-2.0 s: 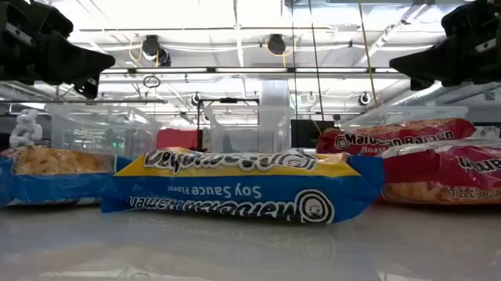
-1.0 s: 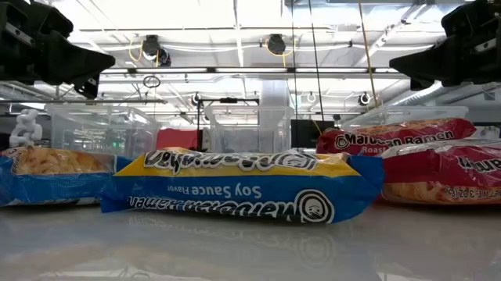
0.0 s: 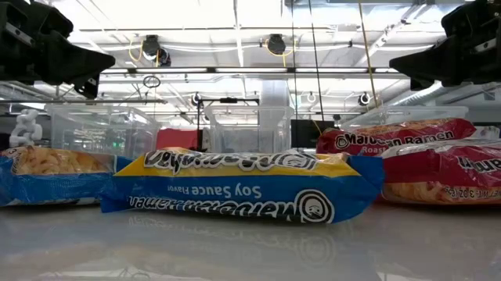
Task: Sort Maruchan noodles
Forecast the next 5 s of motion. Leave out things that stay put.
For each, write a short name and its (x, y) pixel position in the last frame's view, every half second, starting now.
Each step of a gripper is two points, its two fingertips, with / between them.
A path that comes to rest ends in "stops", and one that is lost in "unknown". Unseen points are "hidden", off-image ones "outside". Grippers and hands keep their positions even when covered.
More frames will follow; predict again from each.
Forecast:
robot's left gripper: (112, 62)/(112, 61) (112, 62)/(112, 61) (112, 62)/(112, 61) (112, 62)/(112, 61) (112, 61)/(112, 60) (116, 56)/(116, 56) (113, 14)/(113, 13) outside outside (144, 12)/(143, 12) (136, 18)/(136, 17)
robot's right gripper: (393, 76)/(393, 76) (393, 76)/(393, 76) (393, 76)/(393, 76) (393, 76)/(393, 76) (393, 75)/(393, 75) (393, 75)/(393, 75) (393, 75)/(393, 75) (393, 75)/(393, 75) (391, 79)/(391, 79) (380, 21)/(380, 21) outside

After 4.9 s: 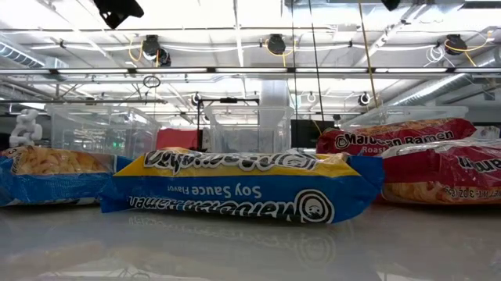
red Maruchan ramen packet: hidden hidden hidden hidden hidden hidden hidden (139, 106) (197, 55) (224, 38) (230, 37)
robot's left gripper: (140, 16)/(140, 15) (107, 48)/(106, 47) (65, 98)/(53, 89) (39, 148)/(12, 147) (42, 170)/(13, 181) (56, 177)/(41, 183) (74, 165)/(74, 165) (140, 99)/(140, 99) (190, 53)/(190, 53) (211, 37)/(211, 37) (213, 33)/(213, 33)
robot's right gripper: outside (333, 46)/(333, 46) (332, 71)/(332, 71) (340, 80)/(340, 80) (337, 76)/(337, 76) (337, 76)/(337, 76) (331, 72)/(331, 72) (307, 59)/(307, 61) (280, 31)/(284, 44) (258, 29)/(264, 51) (254, 23)/(259, 49)

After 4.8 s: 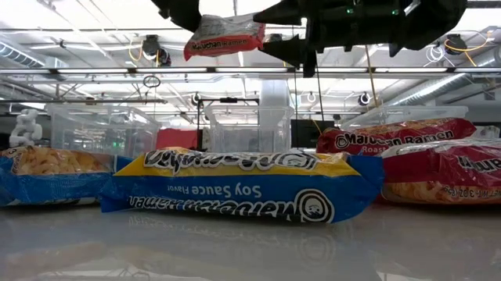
red Maruchan ramen packet: (225, 36) (238, 40) (248, 43) (248, 43) (270, 47) (318, 45) (356, 67) (378, 98) hidden hidden hidden
robot's left gripper: (211, 37)/(211, 37) (218, 32)/(218, 32) (231, 40)/(231, 40) (229, 33)/(230, 33) (205, 18)/(210, 13) (195, 22)/(199, 16) (196, 21)/(199, 16) (202, 12)/(206, 6) (205, 7)/(209, 0) stops
robot's right gripper: (254, 20)/(259, 47) (255, 23)/(260, 46) (255, 30)/(259, 48) (258, 33)/(259, 43) (276, 34)/(278, 42) (320, 40)/(325, 40) (355, 68)/(357, 64) (378, 102)/(376, 97) (388, 118)/(384, 110) (392, 120)/(387, 109) (389, 89)/(388, 79)

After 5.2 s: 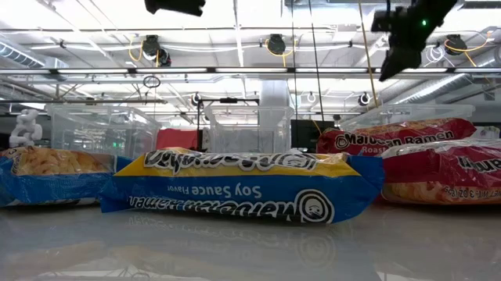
orange Maruchan ramen packet: hidden hidden hidden hidden hidden hidden hidden hidden hidden (222, 147) (229, 114)
robot's left gripper: (200, 17)/(202, 8) (172, 81)/(172, 74) (151, 112)/(149, 106) (153, 121)/(148, 114) (162, 158)/(160, 159) (158, 184)/(165, 185) (171, 182)/(182, 182) (179, 188)/(181, 189) (182, 178)/(183, 179) (190, 152)/(190, 152) (206, 83)/(206, 83)
robot's right gripper: (379, 77)/(381, 69) (340, 44)/(342, 45) (300, 59)/(300, 57) (289, 77)/(285, 74) (289, 75)/(286, 73) (290, 75)/(288, 75) (294, 80)/(291, 79) (296, 82)/(292, 80) (297, 82)/(294, 81) (299, 87)/(296, 84) (295, 84)/(295, 79)

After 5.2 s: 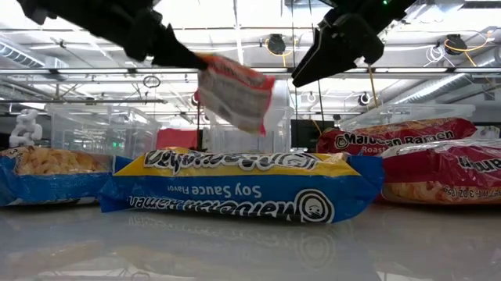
orange Maruchan ramen packet: (234, 92) (243, 52) (250, 19) (257, 10) (256, 12) (275, 18) (310, 23) (345, 53) (366, 84) (383, 104) (389, 116)
robot's left gripper: (207, 63)/(207, 63) (216, 24)/(216, 24) outside outside outside outside (185, 27)/(192, 17) (190, 25)/(196, 13) (191, 28)/(196, 16) (190, 34)/(195, 23) (190, 33)/(194, 21)
robot's right gripper: (294, 83)/(294, 77) (273, 58)/(277, 49) (258, 20)/(269, 14) (258, 5)/outside (261, 2)/outside (280, 23)/(285, 16) (319, 12)/(324, 4) (342, 56)/(345, 48) (368, 88)/(367, 80) (383, 105)/(382, 98) (392, 118)/(389, 111)

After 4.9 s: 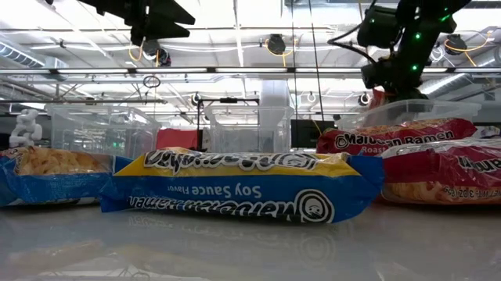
clear plastic bin: (408, 135) (409, 135) (409, 135) (409, 135) (409, 135) (401, 136) (396, 137) stops
robot's left gripper: (190, 33)/(194, 21) (190, 33)/(194, 21) (191, 32)/(195, 19) (191, 32)/(194, 19) (189, 38)/(192, 25) (164, 65)/(164, 51) (139, 59)/(131, 38) (63, 105)/(51, 89) outside outside outside
robot's right gripper: (390, 117)/(387, 110) (392, 123)/(388, 114) (400, 113)/(395, 103) (384, 78)/(383, 76) (416, 89)/(413, 90) (409, 107)/(409, 106) (372, 104)/(372, 104) (327, 62)/(327, 62) (336, 67)/(336, 67) (340, 69)/(340, 69) (340, 69)/(340, 69)

